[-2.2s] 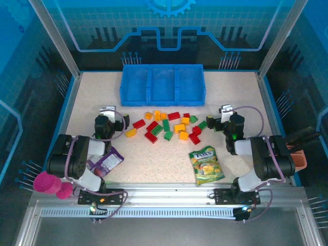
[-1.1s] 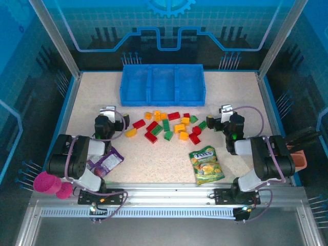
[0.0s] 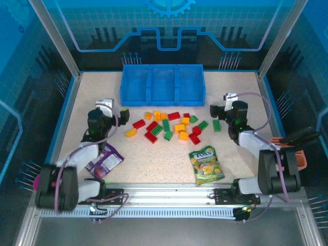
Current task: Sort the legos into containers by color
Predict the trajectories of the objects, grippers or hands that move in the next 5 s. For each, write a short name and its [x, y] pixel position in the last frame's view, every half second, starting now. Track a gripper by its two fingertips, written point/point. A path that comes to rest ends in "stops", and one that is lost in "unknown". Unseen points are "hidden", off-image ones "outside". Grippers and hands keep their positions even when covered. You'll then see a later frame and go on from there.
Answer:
long green lego brick: [216, 125] [216, 125] [216, 125] [217, 125] [217, 125] hidden hidden hidden hidden [190, 90] [190, 90]
robot's left gripper: [108, 107]/[126, 109] [109, 80]/[130, 86] [117, 91]/[136, 97] [120, 92]/[138, 96] [121, 88]/[139, 92] [121, 87]/[139, 92] [121, 87]/[139, 92] [122, 86]/[139, 91] [123, 87]/[140, 92] [124, 88]/[141, 93] [124, 89]/[142, 94]
robot's right gripper: [214, 106]/[231, 104] [215, 112]/[230, 114] [213, 124]/[226, 125] [214, 126]/[221, 126] [215, 117]/[220, 117] [192, 71]/[196, 70] [186, 84]/[190, 83] [185, 86]/[191, 84] [191, 85]/[198, 83] [185, 121]/[194, 118] [178, 136]/[189, 133]

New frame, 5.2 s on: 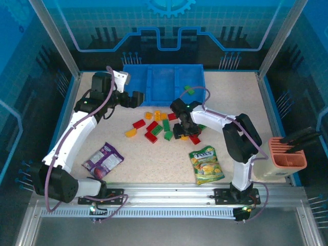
square yellow lego brick: [183, 136] [184, 136] hidden hidden hidden hidden [160, 91] [160, 91] [160, 91] [160, 91] hidden
curved red lego brick: [194, 138] [193, 140] [193, 141] [193, 141] [193, 141] [193, 141] [193, 141] [193, 141] [193, 141] [193, 141] [175, 120]
robot's left gripper: [124, 91]/[142, 95] [124, 91]/[142, 95] [124, 91]/[141, 95] [120, 89]/[138, 93] [119, 89]/[136, 93] [119, 89]/[136, 93] [118, 89]/[136, 93] [112, 88]/[131, 92] stops
robot's right gripper: [179, 137]/[190, 135] [180, 138]/[187, 136] [174, 120]/[181, 118] [160, 93]/[166, 89] [161, 89]/[166, 85] [160, 92]/[166, 87] [158, 91]/[163, 85] [184, 106]/[193, 104] [189, 135]/[200, 137] [187, 138]/[198, 141] [191, 142]/[195, 142]

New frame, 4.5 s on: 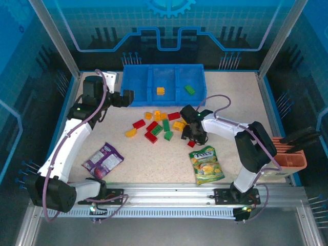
curved red lego brick: [193, 141] [175, 120] [158, 99] [144, 87] [138, 90] hidden hidden [143, 90] stops
robot's left gripper: [111, 89]/[130, 92] [111, 89]/[130, 93] [110, 89]/[129, 92] [105, 87]/[125, 90] [105, 87]/[125, 90] [106, 87]/[126, 90] [102, 88]/[123, 90] [108, 102]/[126, 105] [122, 131]/[137, 132] [124, 130]/[138, 133] [125, 129]/[136, 134]
robot's right gripper: [187, 138]/[198, 141] [191, 142]/[195, 142] [163, 105]/[166, 102] [142, 89]/[145, 86] [136, 92]/[138, 88] [133, 96]/[134, 88] [132, 95]/[134, 87] [153, 79]/[160, 69] [181, 93]/[191, 86] [181, 96]/[190, 90] [181, 96]/[191, 91]

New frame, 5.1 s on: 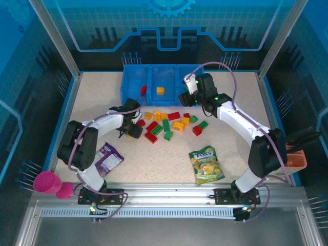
curved yellow lego brick: [131, 133] [131, 136] hidden hidden hidden [168, 95] hidden [168, 95] stops
robot's left gripper: [126, 129]/[136, 134] [130, 135]/[134, 137] [144, 102]/[148, 103] [164, 89]/[167, 90] [163, 91]/[167, 92] [159, 86]/[168, 88] [168, 107]/[179, 112] [171, 119]/[182, 124] [173, 124]/[185, 128] [175, 125]/[185, 129] [171, 122]/[180, 126]
robot's right gripper: [181, 96]/[191, 91] [182, 97]/[192, 92] [191, 103]/[201, 98] [194, 109]/[205, 105] [194, 111]/[205, 107] [193, 111]/[203, 107] [195, 108]/[206, 105] [196, 107]/[207, 105] [196, 108]/[207, 105] [196, 108]/[207, 105] [199, 108]/[210, 106]

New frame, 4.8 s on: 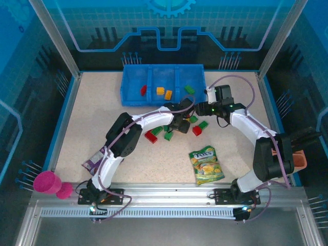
robot's left gripper: [174, 125]/[183, 129] [164, 96]/[174, 98] [159, 79]/[169, 80] [158, 79]/[168, 80] [157, 75]/[169, 76] [150, 71]/[164, 74] [131, 78]/[147, 84] [124, 87]/[140, 95] [120, 91]/[137, 98] [119, 93]/[136, 101] [118, 95]/[135, 103]
robot's right gripper: [198, 108]/[209, 106] [199, 108]/[210, 106] [198, 108]/[209, 106] [198, 109]/[209, 107] [197, 109]/[208, 108] [202, 116]/[213, 116] [205, 119]/[216, 124] [202, 121]/[211, 127] [204, 125]/[208, 127] [197, 104]/[201, 104] [184, 75]/[188, 74]

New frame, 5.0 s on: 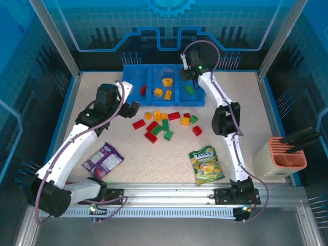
robot's right gripper: [184, 75]/[188, 74] [187, 83]/[192, 81] [186, 80]/[192, 79] [190, 97]/[197, 97] [188, 114]/[196, 112] [189, 118]/[196, 115] [192, 118]/[199, 116] [192, 120]/[198, 119] [193, 116]/[198, 114] [188, 82]/[192, 80] [187, 83]/[194, 81]

